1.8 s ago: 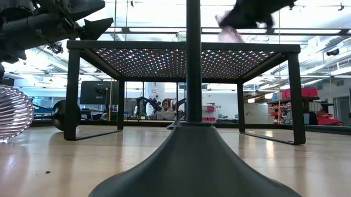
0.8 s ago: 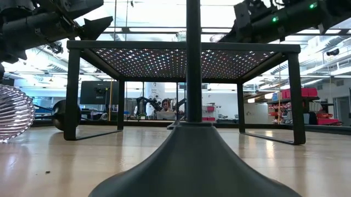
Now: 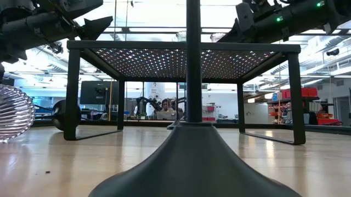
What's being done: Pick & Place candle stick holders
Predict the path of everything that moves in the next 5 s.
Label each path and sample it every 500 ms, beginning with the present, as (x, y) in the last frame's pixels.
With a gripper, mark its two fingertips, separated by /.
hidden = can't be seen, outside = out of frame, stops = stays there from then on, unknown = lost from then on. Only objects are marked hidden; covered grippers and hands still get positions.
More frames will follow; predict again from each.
robot's right gripper: (212, 49)/(215, 52) (212, 46)/(216, 50) (215, 38)/(219, 43) (211, 40)/(216, 46) (210, 36)/(215, 41) (210, 36)/(217, 43) (206, 18)/(214, 28) (203, 10)/(213, 17) (201, 32)/(208, 38) (192, 60)/(197, 66) (187, 70)/(192, 76)

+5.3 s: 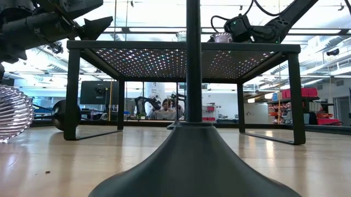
black metal candlestick: (177, 102) (177, 102) (177, 102) (177, 102) (177, 101) (176, 101) (180, 88) (189, 57) (202, 37) (214, 16) (230, 2)
robot's right gripper: (187, 70)/(192, 76) (184, 75)/(189, 81) (178, 74)/(183, 80) (176, 73)/(182, 78) (169, 81)/(176, 85) (170, 84)/(172, 85) (171, 75)/(171, 75) (187, 42)/(188, 42) outside outside outside

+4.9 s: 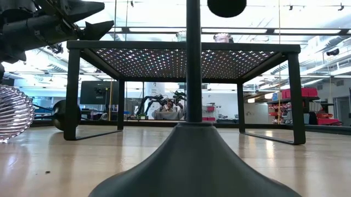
black metal candlestick: (227, 2) (240, 3) (243, 8) (243, 12) (241, 19) (240, 19) stops

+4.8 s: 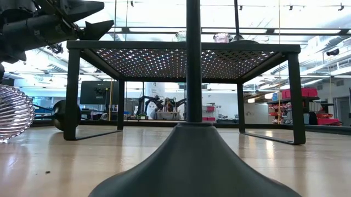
black metal candlestick: (194, 120) (194, 120) (194, 120) (194, 120) (194, 120) (194, 120) (194, 120) (194, 120) (193, 120) (183, 82) (165, 32)
robot's left gripper: (114, 22)/(105, 6) (110, 10)/outside outside outside outside outside outside outside outside outside outside

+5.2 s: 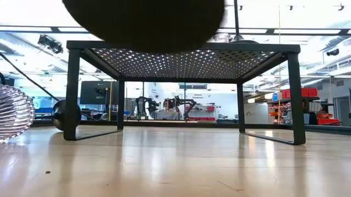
black metal candlestick: (147, 10) hidden (165, 1) (175, 9) (178, 14) (179, 16) (182, 19) (185, 21) stops

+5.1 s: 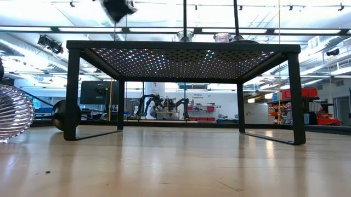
black metal candlestick: (54, 116) (54, 116) (54, 116) (54, 116) (54, 116) (54, 116) (52, 116) (49, 117) hidden hidden (19, 7)
pink ribbed glass candle holder: (8, 113) (8, 113) (8, 113) (8, 113) (8, 113) (8, 113) (8, 113) (21, 115) (37, 117) (24, 115) (11, 113)
robot's left gripper: (136, 10)/outside (69, 55)/(49, 51) (56, 64)/(29, 63) (41, 89)/(16, 88) (31, 97)/(3, 95) (21, 112)/outside (24, 119)/outside (11, 137)/outside outside outside outside

